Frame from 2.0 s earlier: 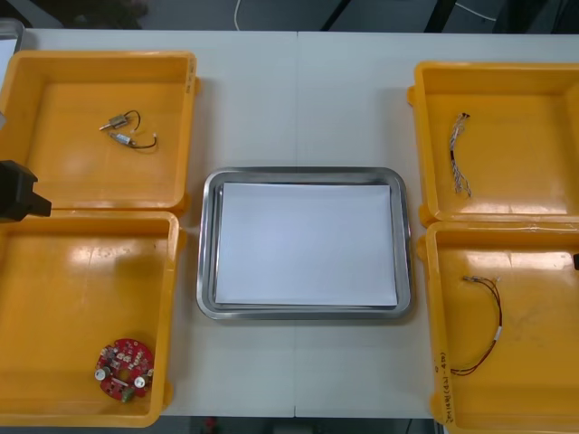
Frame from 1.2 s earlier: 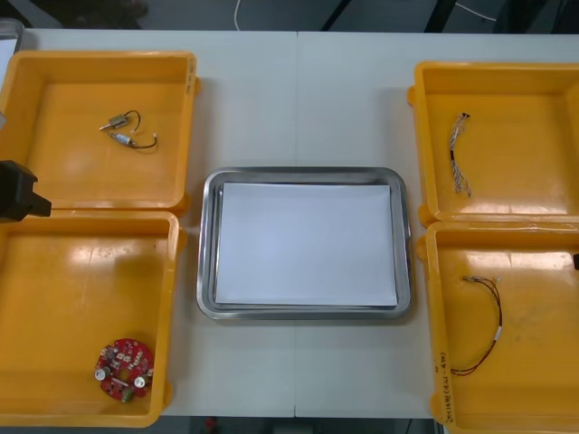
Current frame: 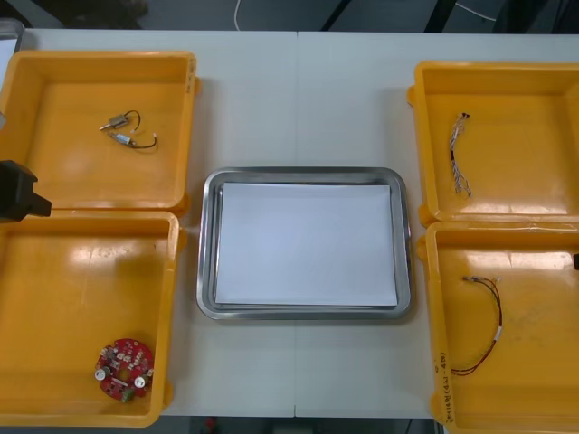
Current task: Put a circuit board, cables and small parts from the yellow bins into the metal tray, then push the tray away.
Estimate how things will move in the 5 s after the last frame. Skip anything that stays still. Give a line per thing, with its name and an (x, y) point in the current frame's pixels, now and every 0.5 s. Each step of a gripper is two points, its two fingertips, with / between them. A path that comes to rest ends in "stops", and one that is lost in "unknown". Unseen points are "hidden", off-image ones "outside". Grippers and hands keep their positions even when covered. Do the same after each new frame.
robot's left gripper: (46, 212)/(11, 215) (46, 212)/(11, 215) (46, 212)/(11, 215) (46, 212)/(11, 216) (45, 229)/(10, 233) (48, 268)/(13, 268) (53, 322)/(18, 317) (77, 339)/(45, 334) (84, 356)/(52, 349) (96, 367)/(66, 358) (105, 377)/(77, 369)
robot's right gripper: (575, 263)/outside (575, 263)/outside (575, 263)/outside (575, 263)/outside outside (575, 262)/outside (563, 298)/outside (542, 312)/outside (516, 326)/(550, 341) (509, 345)/(543, 362) (502, 336)/(534, 353)

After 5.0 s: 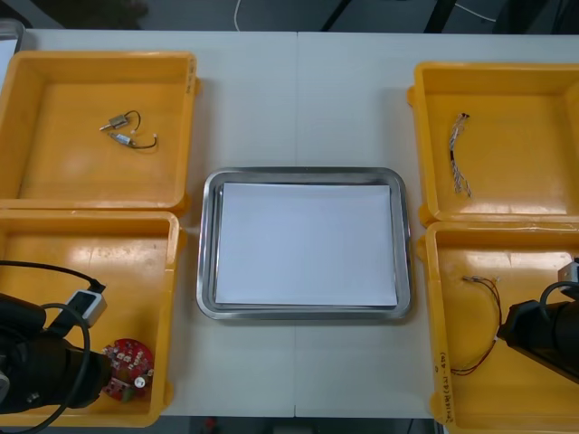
red round circuit board: (125, 370) (125, 370) (125, 370) (125, 370) (123, 368) (118, 359) (98, 318) (111, 278) (171, 264) (220, 275) (241, 276)
red, black and yellow cable: (485, 325) (485, 325) (485, 325) (485, 325) (484, 325) (486, 325) (498, 325) (519, 295) (556, 264) (570, 258) (574, 256)
robot's left gripper: (105, 377)/(77, 369) (109, 376)/(81, 367) (115, 377)/(88, 367) (113, 377)/(86, 367) (109, 372)/(101, 369) (103, 363)/(94, 360) (70, 324)/(60, 322) (88, 286)/(78, 282) (155, 263)/(146, 258) (208, 277)/(200, 271) (230, 275)/(222, 270)
robot's right gripper: (502, 336)/(534, 353) (489, 328)/(519, 345) (480, 331)/(508, 348) (480, 330)/(507, 347) (476, 327)/(503, 343) (490, 340)/(491, 341) (503, 345)/(504, 346) (535, 310)/(536, 310) outside outside outside

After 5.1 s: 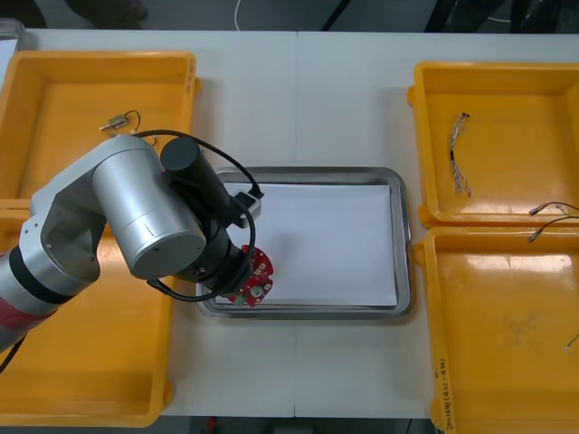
red, black and yellow cable: (574, 255) (572, 248) (564, 237) (553, 236) (521, 234) (489, 232) (451, 229) (392, 231) (372, 241) (362, 246) (350, 251)
robot's left gripper: (231, 276)/(224, 271) (236, 273)/(229, 268) (237, 272)/(230, 268) (241, 274)/(226, 265) (245, 277)/(221, 263) (217, 252)/(190, 239) (171, 193)/(140, 188) (126, 163)/(94, 165) (120, 134)/(89, 139) (127, 117)/(99, 124) (128, 118)/(102, 126)
robot's right gripper: outside outside outside outside outside (547, 224)/(548, 223) (470, 213)/(470, 212) (410, 210)/(410, 209) (381, 222)/(381, 221) (376, 237)/(376, 236) (356, 236)/(356, 235)

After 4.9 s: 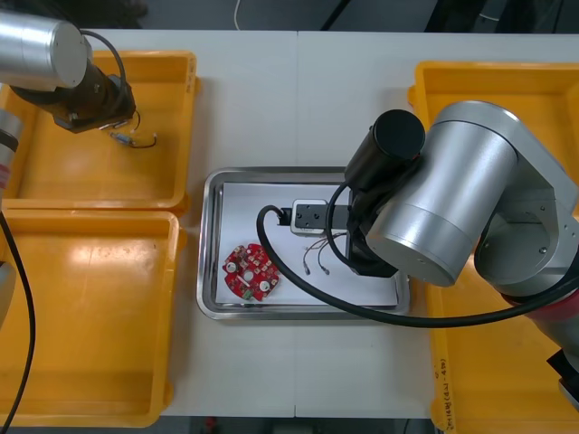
red, black and yellow cable: (350, 250) (349, 255) (346, 263) (345, 258) (346, 254) (346, 251) stops
small metal solenoid with black lead: (129, 141) (129, 141) (129, 140) (127, 137) (123, 135) (117, 133) (131, 140) (175, 159) (220, 179) (235, 205) (237, 213)
small metal solenoid with black lead: (122, 121) hidden hidden (142, 100) (142, 100) (142, 100) (142, 100) hidden hidden hidden hidden
robot's left gripper: (129, 116)/(102, 124) (132, 129)/(107, 137) (139, 140)/(114, 147) (132, 141)/(124, 143) (129, 142)/(122, 145) (115, 129)/(107, 131) (133, 131)/(123, 132) (185, 147)/(176, 146) (230, 180)/(222, 179) (245, 206)/(237, 205) (249, 212)/(242, 210)
robot's right gripper: (360, 236)/(360, 235) (360, 242)/(360, 241) (350, 248)/(351, 247) (346, 262)/(348, 238) (346, 266)/(348, 236) (350, 248)/(354, 217) (373, 202)/(383, 169) (452, 148)/(472, 116) (520, 122)/(550, 96) (551, 121)/outside (533, 129)/(569, 123)

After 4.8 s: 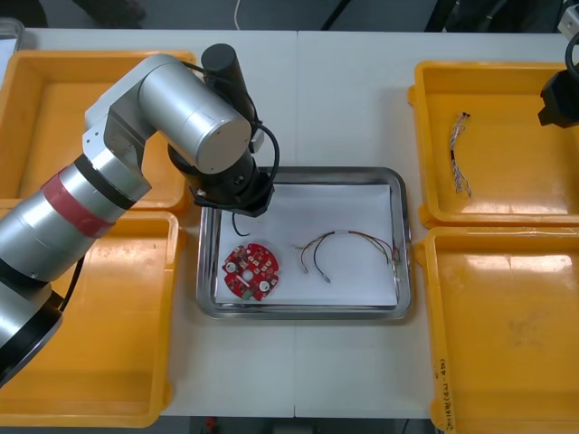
robot's left gripper: (250, 210)/(242, 209) (248, 213)/(240, 211) (258, 214)/(231, 208) (257, 191)/(229, 186) (225, 133)/(195, 134) (153, 93)/(122, 98) (137, 94)/(108, 91) (131, 96)/(105, 91) (128, 89)/(104, 83) (141, 100)/(118, 92) (147, 101)/(124, 93)
robot's right gripper: (542, 122)/outside (515, 140)/(550, 138) (484, 163)/(517, 164) (471, 153)/(502, 155) (461, 144)/(490, 148) (456, 145)/(483, 149) (447, 154)/(473, 159) (444, 151)/(470, 156) (445, 157)/(471, 163) (444, 161)/(470, 167) (443, 162)/(468, 169)

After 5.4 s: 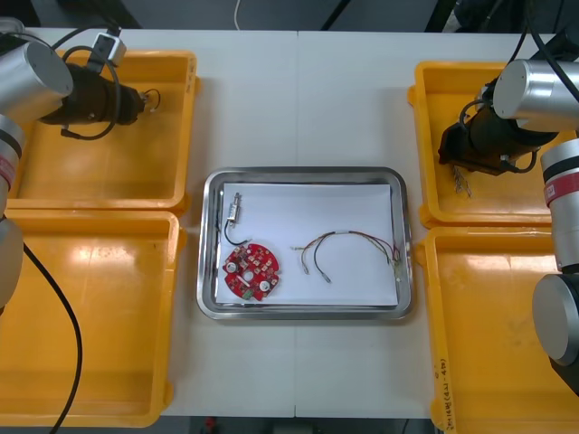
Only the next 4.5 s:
small metal solenoid with black lead: (142, 100) (141, 99) (141, 97) (140, 95) (144, 101) (140, 95) (139, 86) (137, 91) (130, 104) (126, 108)
white and black twisted cable: (458, 156) (477, 145) (497, 134) (517, 124) (485, 102) (418, 117) (364, 159) (334, 184) (327, 190) hidden
robot's left gripper: (144, 107)/(122, 100) (146, 106)/(124, 96) (141, 103)/(133, 99) (141, 102)/(136, 100) (148, 113)/(143, 111) (135, 102)/(130, 99) (135, 90)/(129, 87) (132, 102)/(125, 100) (121, 121)/(114, 118) (116, 123)/(109, 120)
robot's right gripper: (442, 163)/(467, 170) (453, 167)/(453, 167) (465, 167)/(465, 168) (513, 128)/(514, 128) (482, 105)/(483, 105) (422, 115)/(422, 114) (372, 164)/(373, 163) (341, 193)/(341, 192) (340, 190)/(340, 189) (344, 198)/(345, 197)

